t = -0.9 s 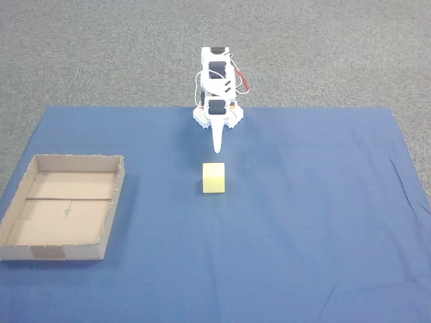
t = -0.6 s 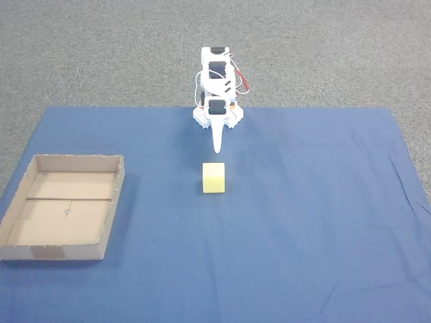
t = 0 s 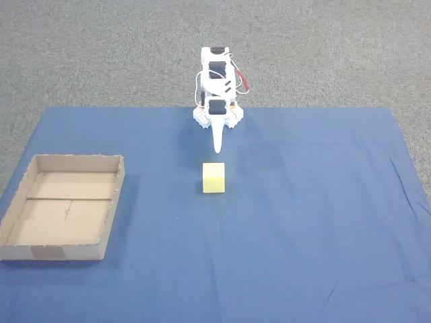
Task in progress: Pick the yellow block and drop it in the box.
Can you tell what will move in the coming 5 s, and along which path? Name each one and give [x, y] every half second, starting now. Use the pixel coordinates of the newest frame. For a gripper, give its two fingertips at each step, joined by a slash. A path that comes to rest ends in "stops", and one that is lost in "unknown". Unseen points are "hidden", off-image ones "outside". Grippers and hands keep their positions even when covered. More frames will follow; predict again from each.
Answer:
yellow block: [213, 178] [213, 178] [213, 178] [213, 173] [186, 141] [101, 144] [64, 188] [64, 203] stops
white robot gripper: [218, 152]/[218, 149] [205, 131]/[205, 128] [217, 177]/[216, 166] [216, 181]/[215, 167] [184, 151]/[189, 139] [94, 149]/[109, 143] [62, 181]/[78, 176] [94, 145]/[102, 144] [195, 148]/[196, 146] [218, 153]/[218, 150] [216, 153]/[216, 150]

